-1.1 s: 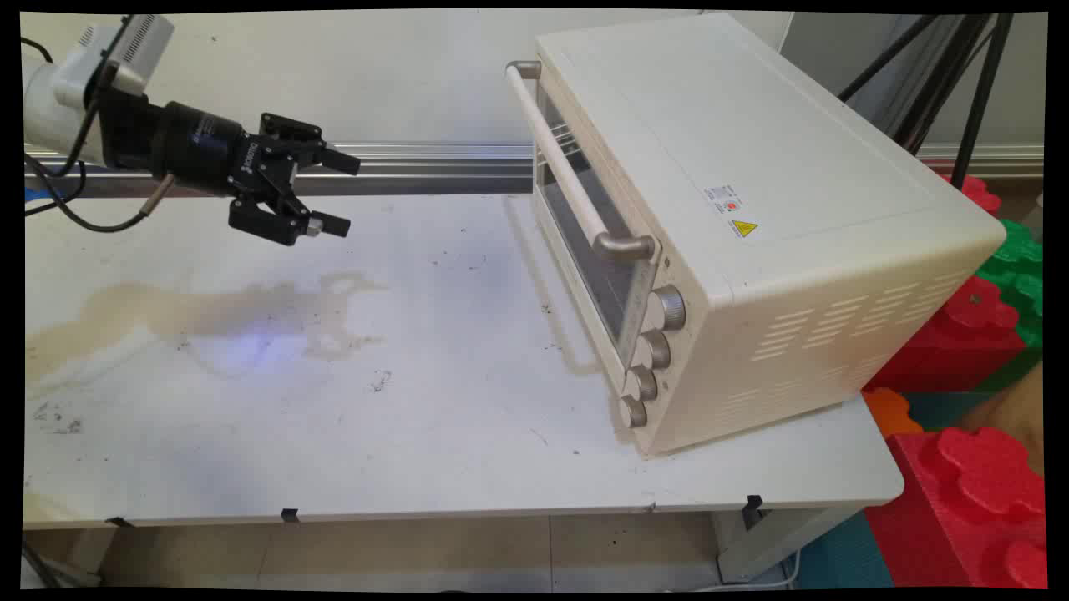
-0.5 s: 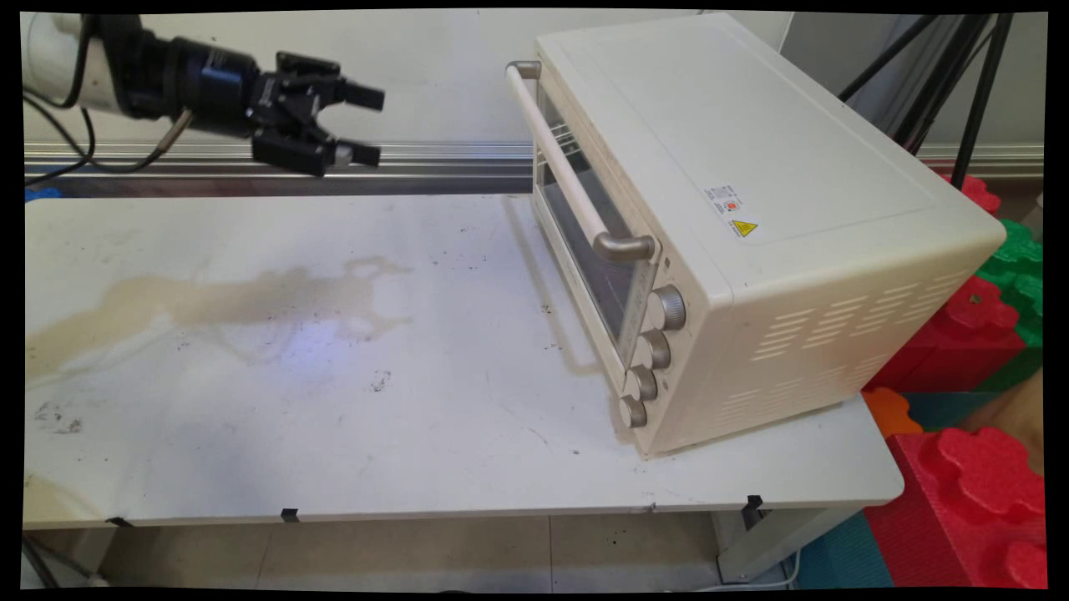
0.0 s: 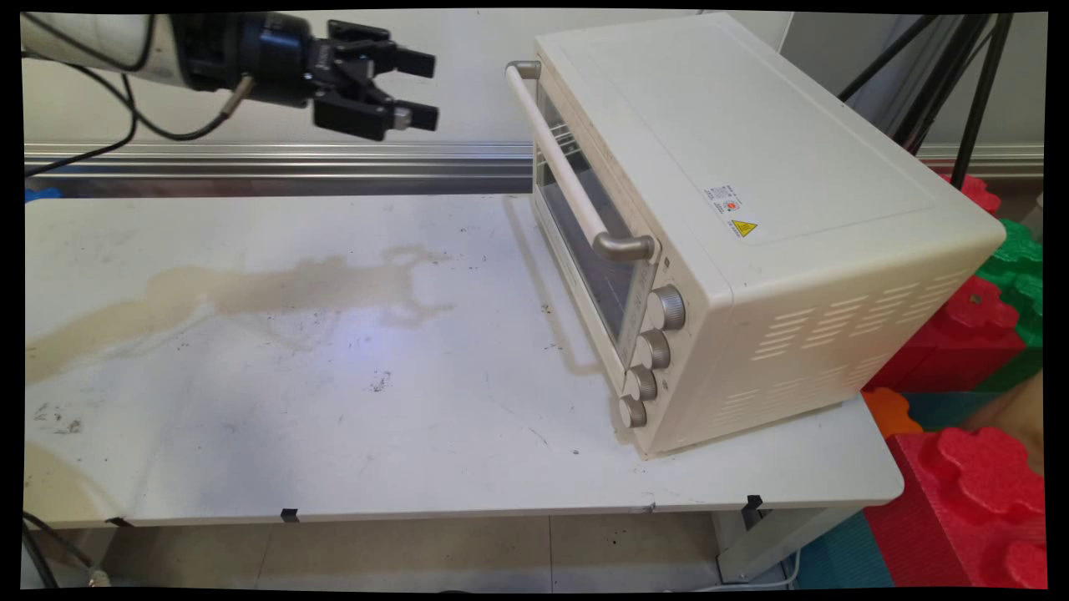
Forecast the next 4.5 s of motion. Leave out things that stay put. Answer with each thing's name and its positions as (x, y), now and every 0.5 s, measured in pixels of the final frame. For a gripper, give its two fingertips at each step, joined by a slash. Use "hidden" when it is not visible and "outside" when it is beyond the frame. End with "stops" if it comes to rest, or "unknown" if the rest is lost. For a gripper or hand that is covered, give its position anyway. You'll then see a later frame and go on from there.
glass oven door with handle: (583, 217) (583, 217) (583, 217) (583, 217) (583, 217) (582, 218) (573, 222) (556, 229) (536, 240) (516, 250)
black robot gripper: (434, 67)/(438, 119) (486, 68)/(493, 118) (523, 75)/(536, 121) (549, 87)/(557, 117) (563, 112)/(563, 119) (565, 126)/(566, 133) (556, 135)/(555, 142) (534, 152)/(532, 158) (502, 176)/(500, 183) (470, 201)/(468, 207)

